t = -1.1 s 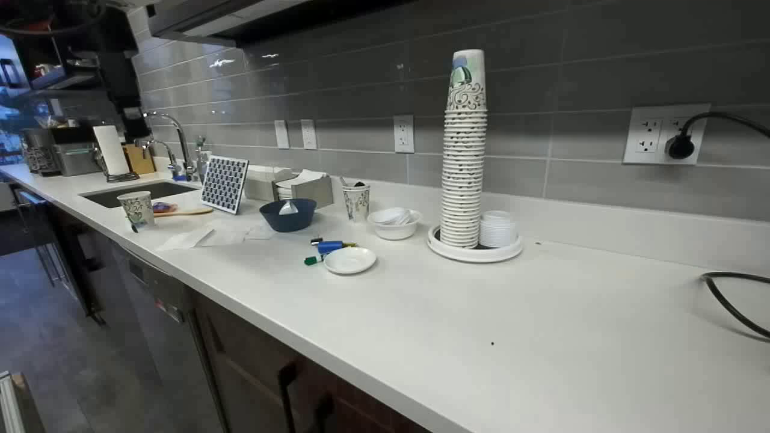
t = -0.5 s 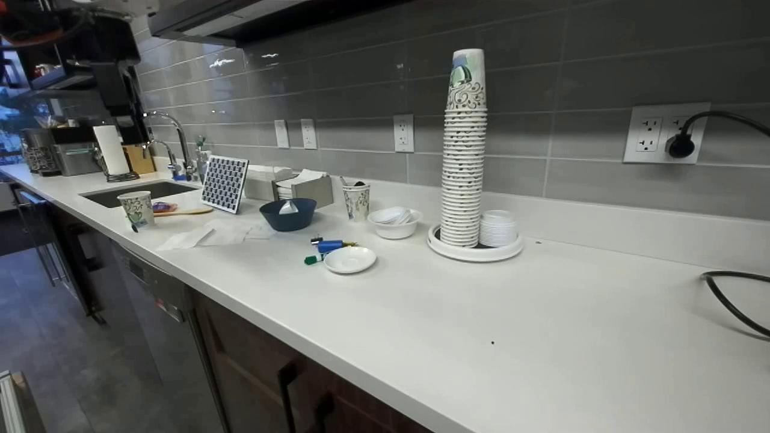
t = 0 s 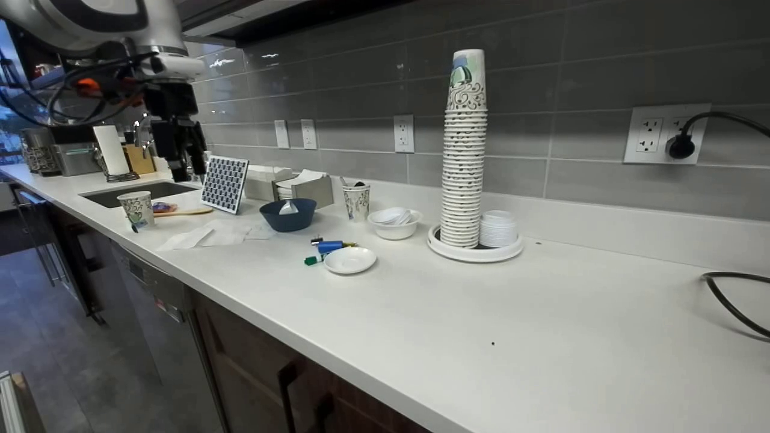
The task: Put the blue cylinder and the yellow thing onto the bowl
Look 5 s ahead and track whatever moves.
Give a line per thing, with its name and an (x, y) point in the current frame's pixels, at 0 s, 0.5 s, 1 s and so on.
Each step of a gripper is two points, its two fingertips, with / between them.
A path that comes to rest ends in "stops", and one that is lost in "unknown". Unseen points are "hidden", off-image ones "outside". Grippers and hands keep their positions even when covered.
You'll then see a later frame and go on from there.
blue cylinder: (330, 247) (330, 247) (330, 247) (330, 247) (330, 247) (330, 247) (330, 247) (330, 247) (326, 247) (321, 246) (326, 228)
yellow wrapper: (344, 245) (344, 245) (344, 245) (344, 245) (344, 245) (344, 245) (344, 245) (344, 245) (340, 246) (336, 246) (342, 228)
gripper: (182, 181)/(201, 175) (200, 183)/(220, 177) (228, 193)/(246, 185) (272, 223)/(286, 217) (269, 221)/(284, 214) (298, 233)/(310, 223) (327, 238)/(337, 228) (331, 250)/(340, 242) (326, 252)/(334, 246) (325, 252)/(330, 249) (328, 232)/(331, 229)

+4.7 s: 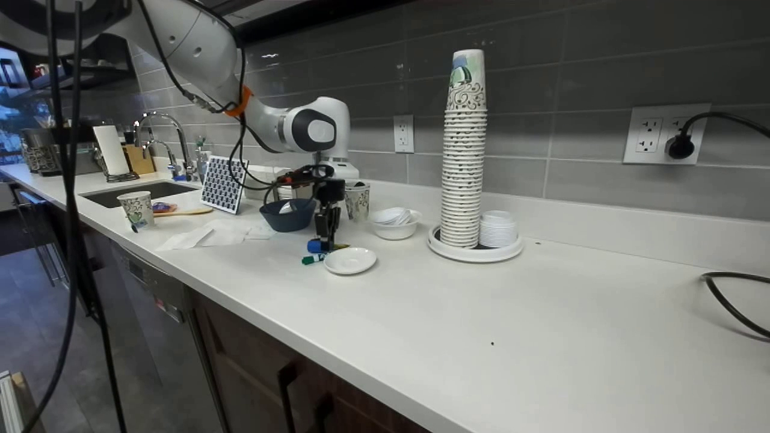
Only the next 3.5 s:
blue cylinder: (320, 245) (332, 213) (351, 223) (344, 238) (335, 249) (337, 249) (342, 255) (343, 259)
yellow wrapper: (336, 245) (347, 213) (367, 222) (364, 239) (355, 251) (355, 253) (360, 255) (363, 255)
gripper: (325, 250)/(329, 247) (334, 214)/(338, 211) (357, 226)/(363, 223) (348, 242)/(355, 241) (336, 253)/(343, 252) (339, 253)/(347, 251) (344, 258)/(352, 257) (341, 246)/(359, 242)

